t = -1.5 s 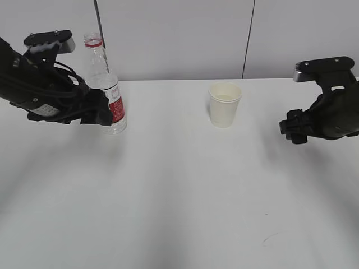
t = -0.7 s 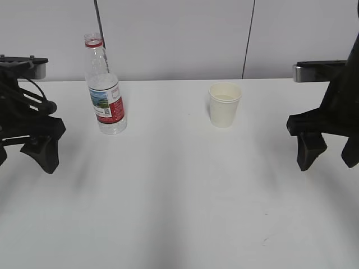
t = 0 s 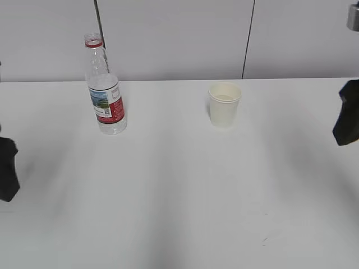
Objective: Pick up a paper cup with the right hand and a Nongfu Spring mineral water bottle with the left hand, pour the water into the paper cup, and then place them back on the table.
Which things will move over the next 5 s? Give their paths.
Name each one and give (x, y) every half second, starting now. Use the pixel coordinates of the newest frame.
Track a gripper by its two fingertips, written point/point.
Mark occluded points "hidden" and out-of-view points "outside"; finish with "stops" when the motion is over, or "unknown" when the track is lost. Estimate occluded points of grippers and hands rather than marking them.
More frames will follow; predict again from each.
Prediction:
robot's right gripper: (345, 136)/outside outside outside stops

